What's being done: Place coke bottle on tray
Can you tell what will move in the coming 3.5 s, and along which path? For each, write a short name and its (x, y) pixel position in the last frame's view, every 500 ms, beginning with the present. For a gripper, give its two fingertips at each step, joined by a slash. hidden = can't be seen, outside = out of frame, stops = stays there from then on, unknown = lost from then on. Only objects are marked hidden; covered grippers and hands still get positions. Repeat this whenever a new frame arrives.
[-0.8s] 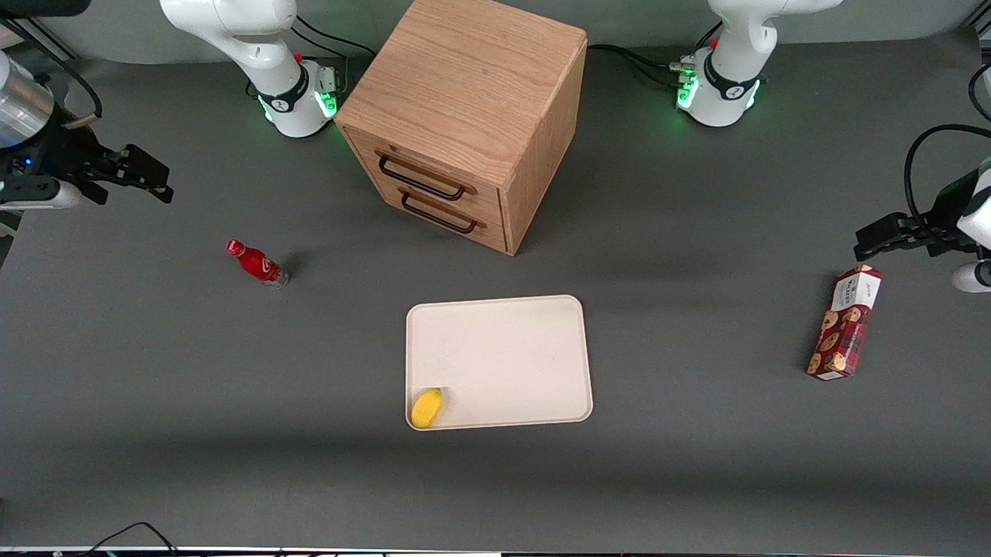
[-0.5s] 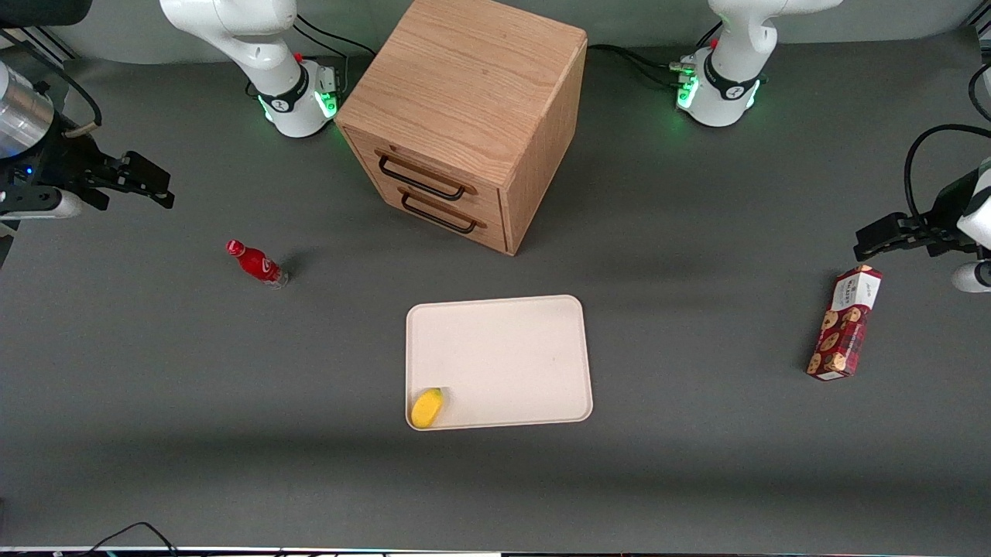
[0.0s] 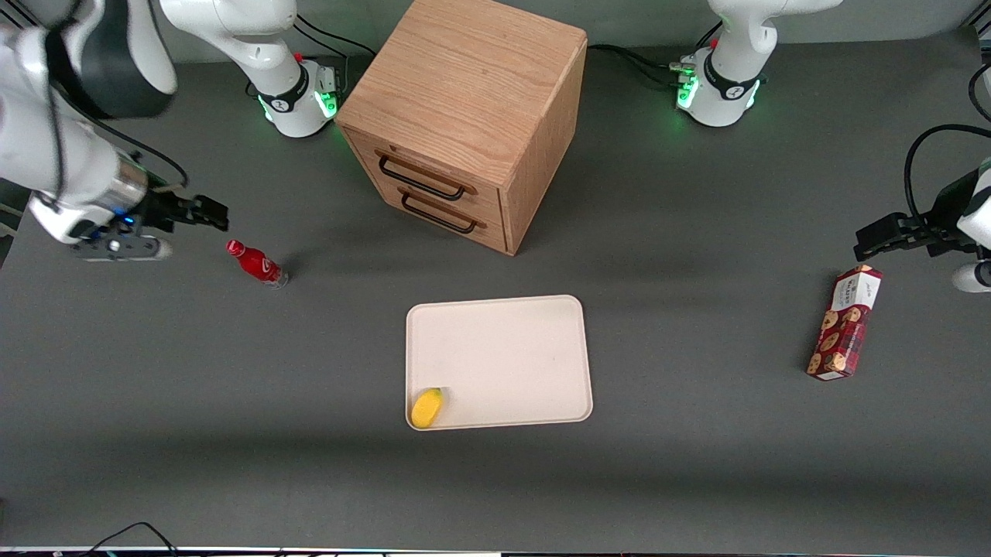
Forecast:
red coke bottle: (259, 265) (259, 265) (258, 268) (258, 264) (261, 250) (303, 265) (366, 294) (428, 323)
left gripper: (226, 227)/(226, 210) (261, 248)/(264, 231) (254, 250)/(257, 231) (249, 243)/(252, 221) (248, 224)/(251, 199) (290, 240)/(295, 217) (353, 274)/(362, 255) (417, 308)/(429, 293)

